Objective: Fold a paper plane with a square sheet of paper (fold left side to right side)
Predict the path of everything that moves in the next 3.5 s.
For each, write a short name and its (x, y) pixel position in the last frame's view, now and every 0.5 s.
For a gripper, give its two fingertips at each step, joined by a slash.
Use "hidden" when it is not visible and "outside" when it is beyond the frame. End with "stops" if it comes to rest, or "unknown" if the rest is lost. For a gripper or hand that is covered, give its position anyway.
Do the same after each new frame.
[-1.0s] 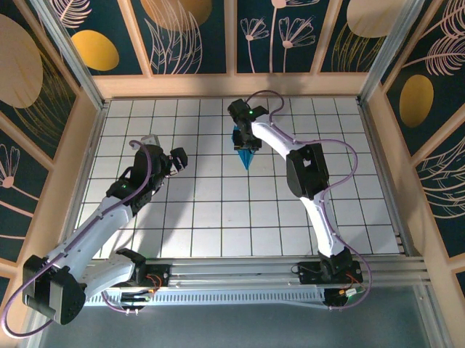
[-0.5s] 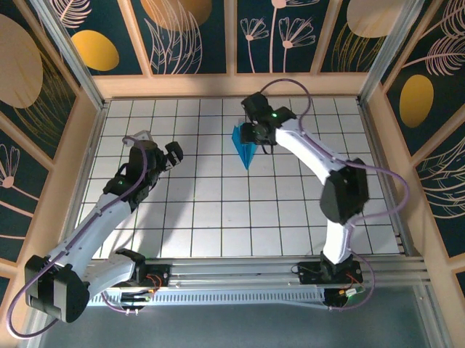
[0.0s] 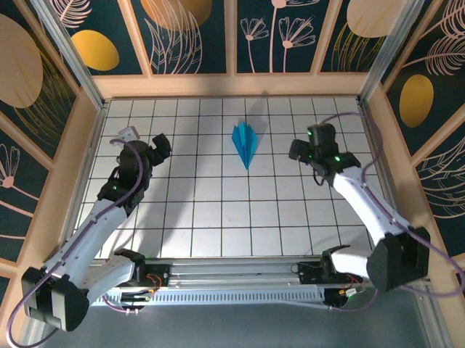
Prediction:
robot's left gripper: (134, 150)/(158, 138) (120, 147)/(147, 135) (119, 151)/(146, 141) (114, 158)/(140, 148) (120, 162)/(146, 155) (119, 166)/(146, 159) (117, 168)/(144, 161) (115, 160)/(141, 152)
robot's right gripper: (296, 149)/(321, 155) (327, 156)/(352, 167) (323, 158)/(346, 167) (314, 158)/(337, 162) stops

